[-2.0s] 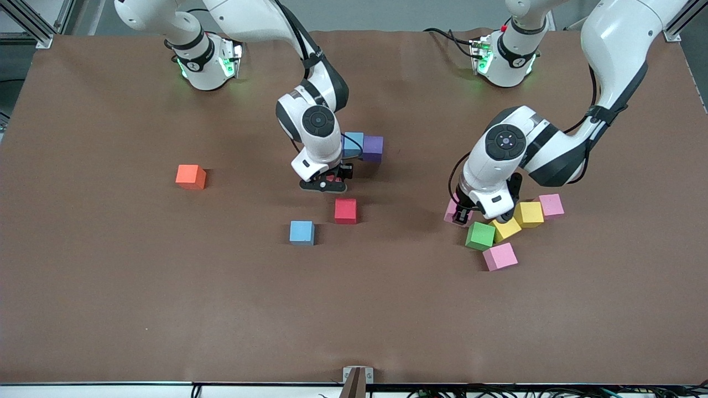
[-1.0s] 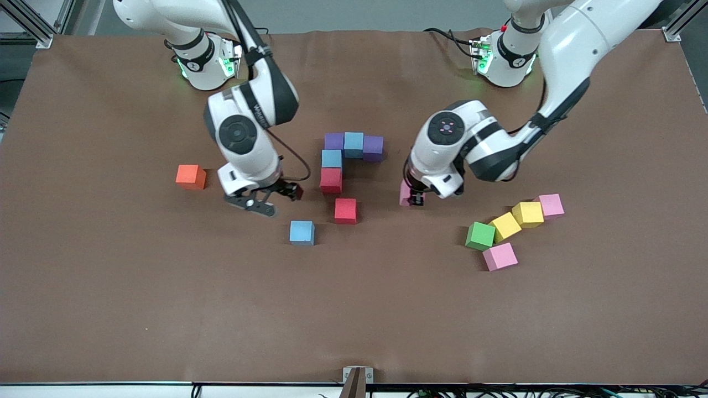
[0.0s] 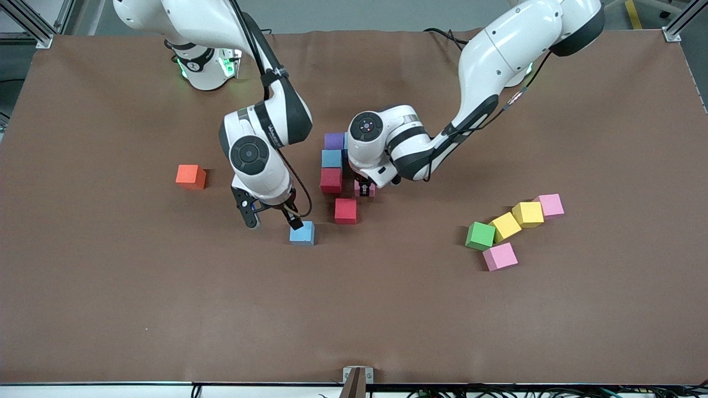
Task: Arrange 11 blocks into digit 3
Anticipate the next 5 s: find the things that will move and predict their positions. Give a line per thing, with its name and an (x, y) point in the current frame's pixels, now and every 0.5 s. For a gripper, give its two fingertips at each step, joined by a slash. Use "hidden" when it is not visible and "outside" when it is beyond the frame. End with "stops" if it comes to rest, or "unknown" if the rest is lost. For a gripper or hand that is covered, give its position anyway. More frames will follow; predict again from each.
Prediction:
pink cube: (365, 186) (354, 184) stops
robot's left gripper: (365, 191)/(365, 176) (354, 190)/(354, 174) (351, 190)/(352, 174) (349, 189)/(350, 173) (350, 198)/(350, 172) (356, 194)/(358, 166) (390, 213)/(394, 184) (441, 239)/(452, 211) (476, 251)/(497, 228) (491, 252)/(518, 237) (487, 257)/(515, 247)
robot's right gripper: (284, 194)/(297, 221) (288, 199)/(299, 226) (282, 202)/(292, 230) (284, 200)/(293, 229) (292, 198)/(298, 228) (311, 200)/(315, 229) (318, 196)/(321, 226) (335, 199)/(332, 228) (343, 194)/(340, 222) (345, 197)/(342, 224) (347, 203)/(346, 221)

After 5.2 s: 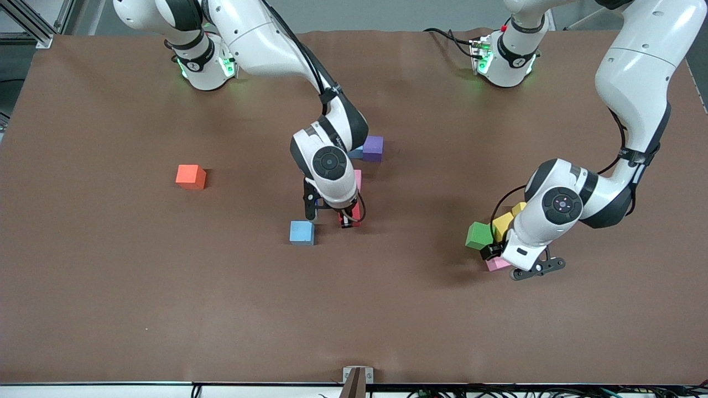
pink cube: (500, 258) (500, 258) (500, 258) (500, 260) (500, 258) (485, 244) (460, 230) (445, 223) (428, 211) (412, 200) (407, 196)
red cube: (347, 212) (341, 211) (334, 210) (327, 209) (323, 206) (326, 201) stops
robot's left gripper: (489, 257)/(518, 249) (489, 260)/(518, 253) (489, 263)/(518, 257) (493, 264)/(511, 260) (500, 268)/(516, 262) (486, 251)/(500, 240) (464, 239)/(468, 222) (451, 232)/(452, 214) (433, 217)/(433, 201) (417, 207)/(417, 191) (409, 202)/(410, 186)
robot's right gripper: (347, 204)/(349, 222) (338, 207)/(353, 216) (324, 206)/(342, 209) (316, 213)/(334, 213) (312, 209)/(329, 210) (315, 205)/(332, 205) (321, 200)/(338, 200) stops

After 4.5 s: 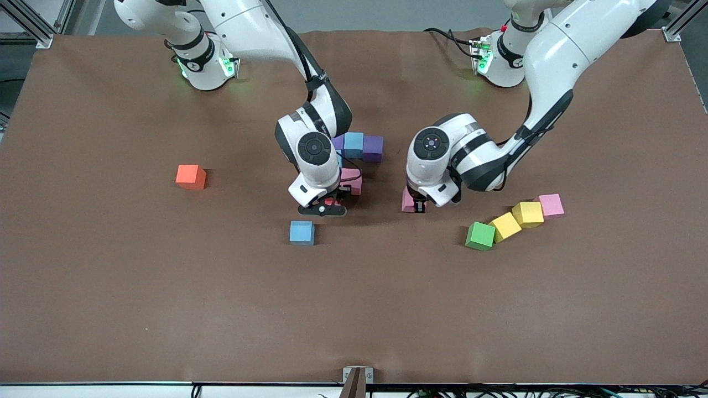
pink cube: (413, 200) (408, 196) (402, 193) (396, 189) (387, 188) (377, 186) (371, 184) stops
robot's left gripper: (418, 207)/(418, 191) (410, 202)/(410, 186) (403, 197)/(404, 182) (400, 195)/(401, 179) (390, 195)/(391, 179) (380, 192)/(382, 177) (374, 191)/(375, 176) (371, 190)/(372, 175) (370, 195)/(371, 170) (370, 195)/(371, 168) (374, 191)/(376, 163)
robot's right gripper: (320, 199)/(337, 200) (320, 199)/(337, 200) (312, 199)/(340, 200) (308, 197)/(338, 199) (262, 207)/(293, 214) (226, 213)/(252, 231) (266, 211)/(276, 240) (287, 215)/(289, 245) (293, 217)/(295, 246) (298, 217)/(301, 245) (300, 224)/(302, 241)

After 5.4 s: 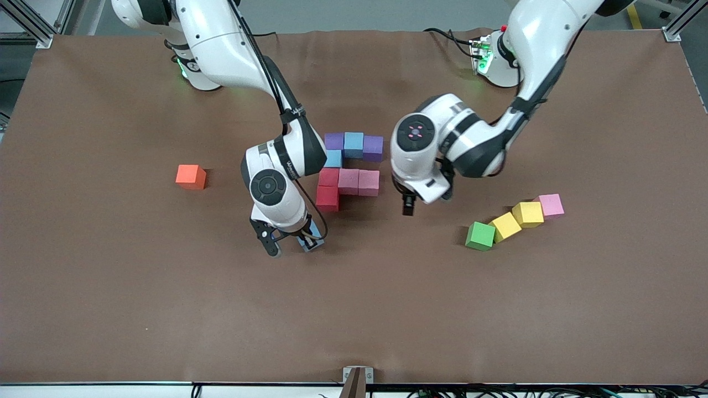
light blue cube: (309, 235) (314, 235) (315, 229) (321, 223) stops
green cube: (480, 235) (480, 235) (480, 235) (480, 235) (480, 235) (480, 234) (473, 237) (453, 241) (428, 239) (421, 241) (420, 241)
robot's left gripper: (410, 209)/(412, 179) (466, 228)/(473, 198) (487, 244)/(493, 215) (483, 248)/(486, 219) (481, 245)/(485, 217) (479, 246)/(485, 221) (478, 246)/(483, 229) (453, 249)/(456, 231) (424, 247)/(427, 230) stops
robot's right gripper: (303, 229)/(312, 242) (306, 231)/(321, 234) (305, 231)/(321, 231) (311, 222)/(327, 222) (314, 222)/(330, 222) (318, 222)/(333, 222) (318, 221)/(333, 221) (317, 221)/(332, 221) (316, 222)/(331, 222) (316, 221)/(331, 221) (312, 219)/(337, 220)

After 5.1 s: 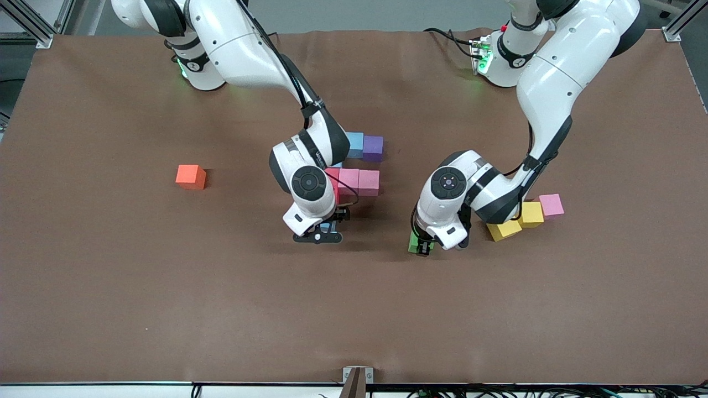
green cube: (420, 241) (402, 236) (385, 231) (367, 228) (357, 226) (350, 223) stops
robot's left gripper: (420, 250)/(422, 232) (408, 245)/(409, 227) (383, 239)/(383, 222) (364, 235)/(365, 219) (356, 233)/(357, 216) (349, 230)/(350, 214) (345, 228)/(346, 212) (344, 232)/(346, 207) (343, 235)/(344, 208) (355, 231)/(354, 203) (408, 241)/(402, 210)
robot's right gripper: (310, 219)/(338, 219) (310, 217)/(340, 217) (266, 219)/(300, 224) (184, 237)/(221, 242) (95, 238)/(135, 238) (66, 221)/(107, 222) (59, 206)/(103, 209) (60, 199)/(103, 200) (67, 201)/(110, 202) (56, 198)/(102, 199) (52, 191)/(99, 191)

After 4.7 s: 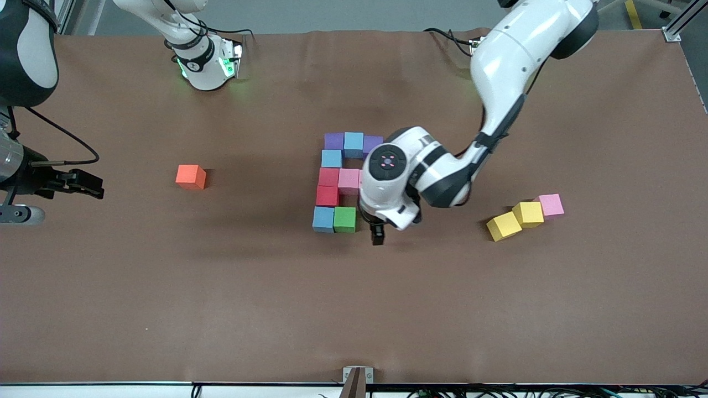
yellow cube: (504, 227) (504, 227) (504, 227) (504, 227) (504, 227) (504, 227) (496, 230) (479, 238) (442, 239) (406, 239) (387, 235)
robot's left gripper: (376, 238)/(373, 208) (443, 235)/(436, 204) (494, 230)/(484, 200) (518, 234)/(506, 206) (516, 234)/(503, 207) (515, 234)/(503, 207) (512, 232)/(504, 216) (492, 243)/(486, 227) (448, 247)/(444, 231) (409, 246)/(408, 230) (389, 241)/(389, 226)
robot's right gripper: (54, 194)/(100, 194) (47, 190)/(93, 189) (40, 190)/(86, 190) (44, 181)/(90, 180) (48, 179)/(94, 177) (40, 163)/(87, 161) (34, 149)/(82, 148) (31, 140)/(80, 139) (35, 129)/(83, 128) stops

